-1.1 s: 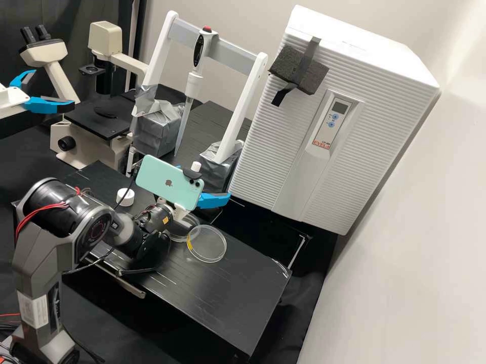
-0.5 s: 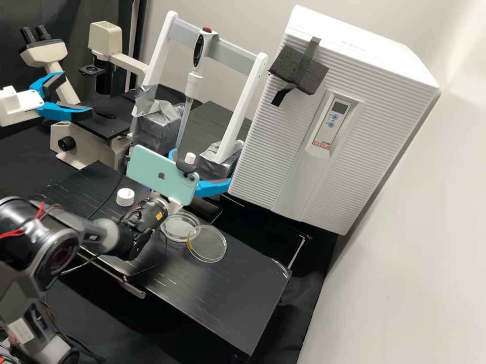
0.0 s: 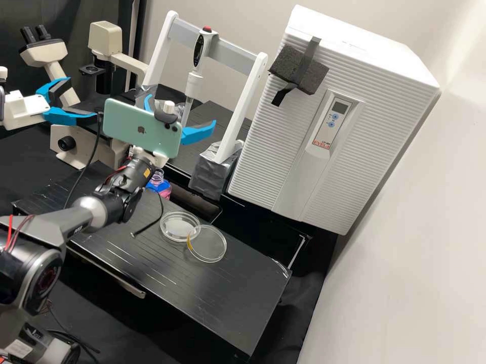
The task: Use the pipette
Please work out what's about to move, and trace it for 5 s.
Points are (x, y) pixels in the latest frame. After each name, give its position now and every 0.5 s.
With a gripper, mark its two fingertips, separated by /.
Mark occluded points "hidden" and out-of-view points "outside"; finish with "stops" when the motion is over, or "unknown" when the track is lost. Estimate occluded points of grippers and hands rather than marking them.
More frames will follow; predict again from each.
white pipette with red button: (194, 83) (194, 83) (194, 83) (194, 83) (194, 83) (194, 83) (194, 83) (193, 82) (192, 79) (191, 75) (194, 70)
robot's left gripper: (85, 117)/(62, 84) (74, 95)/(51, 66) (65, 79)/(44, 50) (68, 83)/(46, 54) (70, 86)/(48, 57) (71, 87)/(49, 58) (70, 85)/(48, 58) (69, 84)/(47, 57) (69, 84)/(46, 57) (69, 83)/(46, 57) (73, 89)/(50, 63)
robot's right gripper: (213, 126)/(154, 101) (227, 99)/(170, 75) (224, 87)/(169, 69) (211, 79)/(193, 73) (210, 79)/(193, 73) (207, 80)/(190, 74) (205, 80)/(188, 74) (203, 79)/(186, 74) (203, 80)/(186, 74) (203, 75)/(185, 68) (208, 67)/(190, 59)

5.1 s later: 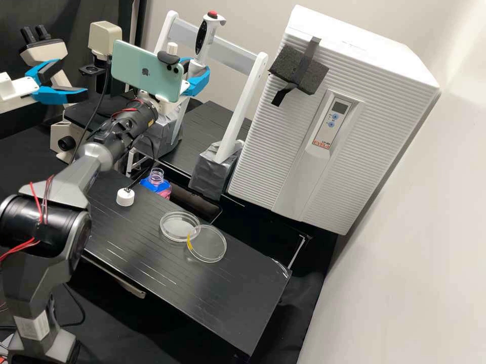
white pipette with red button: (194, 70) (182, 89) (177, 103) (175, 114) (173, 126) (174, 120) (183, 110) (195, 108) (204, 133) (207, 142) (207, 146)
robot's left gripper: (74, 92)/(52, 65) (89, 142)/(75, 108) (90, 169)/(77, 133) (90, 177)/(77, 141) (91, 181)/(77, 145) (91, 181)/(77, 145) (91, 184)/(78, 147) (92, 185)/(80, 148) (95, 184)/(86, 146) stops
robot's right gripper: (207, 69)/(189, 61) (194, 91)/(176, 82) (188, 103)/(172, 94) (185, 117)/(169, 109) (184, 127)/(168, 119) (183, 124)/(168, 116) (192, 105)/(176, 95) (206, 111)/(187, 101) (214, 136)/(196, 125) (217, 145)/(200, 133) (217, 148)/(200, 137)

